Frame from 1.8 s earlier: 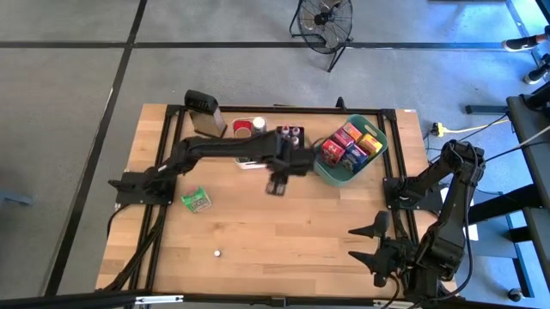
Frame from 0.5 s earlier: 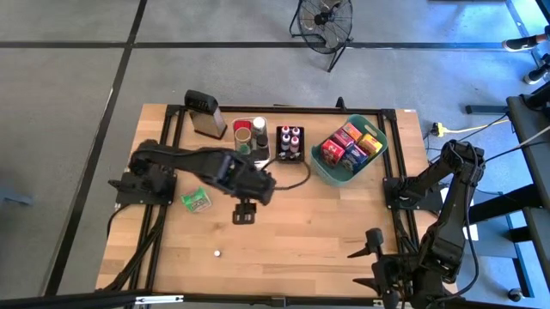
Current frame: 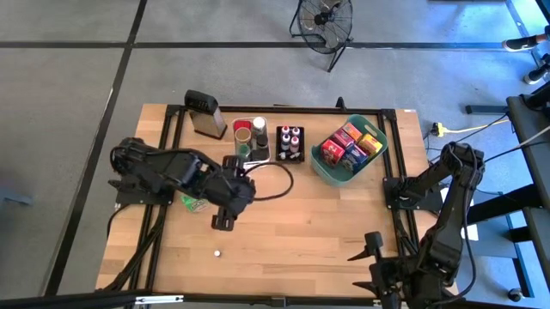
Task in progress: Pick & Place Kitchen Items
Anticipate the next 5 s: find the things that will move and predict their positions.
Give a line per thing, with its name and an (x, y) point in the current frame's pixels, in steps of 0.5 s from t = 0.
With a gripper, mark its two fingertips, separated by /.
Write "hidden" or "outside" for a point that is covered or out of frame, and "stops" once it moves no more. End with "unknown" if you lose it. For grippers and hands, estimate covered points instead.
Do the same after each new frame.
robot's left gripper: (247, 186)/(243, 207) (212, 182)/(212, 201) (186, 184)/(189, 201) (191, 189)/(197, 204) (193, 187)/(201, 201) (187, 193)/(195, 208) (186, 193)/(194, 207) (190, 196)/(198, 209) (186, 190)/(195, 203) (184, 193)/(193, 206) (184, 197)/(193, 209)

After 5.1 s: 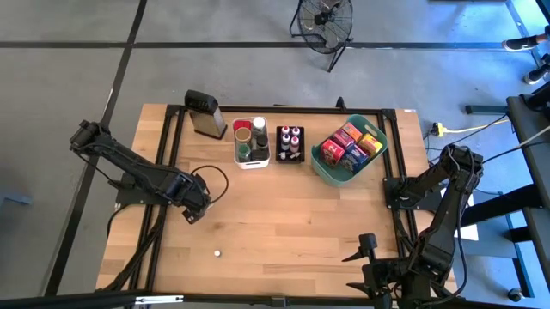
green tea box: (199, 199) (200, 199) (208, 197) (230, 199) (250, 208) (272, 224) (291, 234) (299, 236) (303, 235) stops
robot's left gripper: (184, 197)/(192, 210) (186, 199)/(191, 208) (191, 196)/(194, 201) (217, 197)/(218, 203) (237, 204)/(237, 210) (257, 217)/(256, 223) (283, 227)/(281, 233) (286, 224)/(285, 231) (291, 224)/(289, 231) stops
robot's right gripper: (347, 283)/(342, 261) (347, 283)/(342, 261) (345, 281)/(341, 259) (333, 272)/(331, 251) (326, 274)/(324, 252) (317, 265)/(316, 241) (307, 247)/(310, 224) (309, 252)/(311, 229) (297, 240)/(302, 217) (291, 238)/(293, 216) (290, 238)/(292, 218)

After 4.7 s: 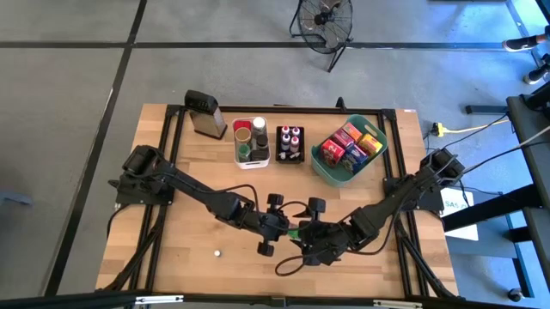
green tea box: (302, 234) (307, 233) (312, 231) (316, 230) (332, 209) (348, 188) (364, 167) (362, 157) stops
robot's left gripper: (291, 224)/(289, 231) (291, 223)/(289, 230) (291, 222)/(289, 231) (291, 209)/(289, 226) (273, 214)/(272, 231) stops
robot's right gripper: (291, 239)/(293, 217) (290, 236)/(292, 220) (291, 233)/(292, 224) (306, 232)/(307, 223) (350, 212)/(354, 203) (358, 183)/(362, 175) (364, 167)/(368, 160) (362, 156)/(367, 150) (358, 155)/(364, 150) stops

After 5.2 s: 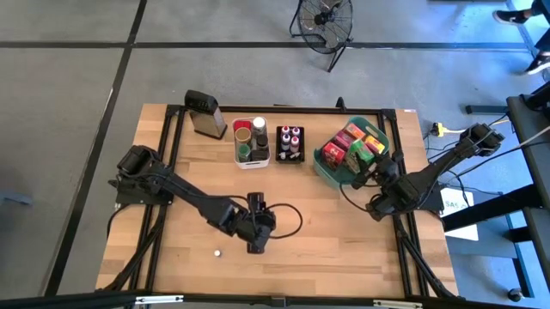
green tea box: (359, 156) (345, 167) (344, 171) stops
robot's left gripper: (271, 213)/(271, 230) (271, 213)/(271, 230) (269, 216)/(268, 233) (244, 229)/(244, 247) (223, 252)/(222, 270) (211, 238)/(213, 255) (214, 245)/(215, 262) (216, 244)/(217, 261) (219, 246)/(220, 262) (222, 246)/(223, 257) (224, 247)/(224, 252)
robot's right gripper: (356, 152)/(364, 147) (354, 155)/(365, 147) (352, 154)/(367, 144) (344, 172)/(356, 157) (325, 235)/(324, 213) (316, 245)/(311, 225) stops

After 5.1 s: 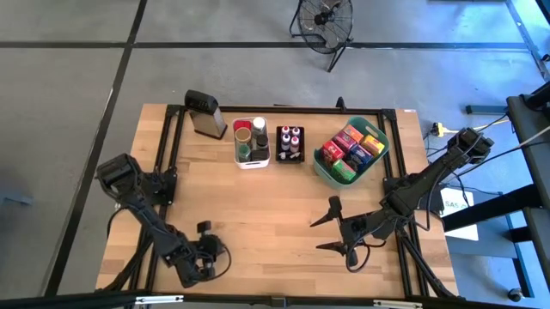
small white-capped bottle: hidden hidden (268, 207) (291, 171) (294, 157) stops
robot's left gripper: (224, 247)/(225, 251) (236, 238)/(236, 242) (272, 208)/(272, 212) (298, 170)/(297, 174) (300, 155)/(301, 159) (297, 148)/(298, 151) (296, 147)/(297, 151) (296, 148)/(297, 153) (298, 144)/(300, 153) (288, 156)/(289, 166) (260, 169)/(261, 175)
robot's right gripper: (316, 247)/(310, 227) (326, 267)/(315, 247) (356, 299)/(342, 281) (365, 307)/(349, 290) (360, 307)/(345, 289) (355, 303)/(341, 285) (355, 303)/(341, 285) (355, 303)/(341, 285) (354, 302)/(340, 284) (349, 292)/(338, 273) (345, 270)/(337, 258)

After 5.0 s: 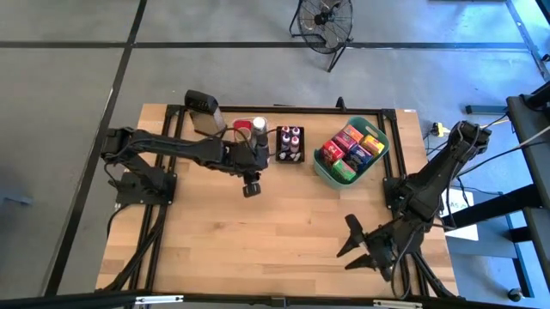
robot's left gripper: (260, 169)/(261, 175) (245, 162)/(245, 163) (223, 165)/(223, 165) (225, 173)/(225, 173) (225, 178)/(225, 178) (225, 185)/(225, 185) (216, 181)/(216, 181) (214, 188)/(214, 188) stops
robot's right gripper: (345, 270)/(337, 258) (351, 240)/(351, 240) (365, 210)/(365, 210) (358, 202)/(358, 202) (347, 200)/(347, 200) stops

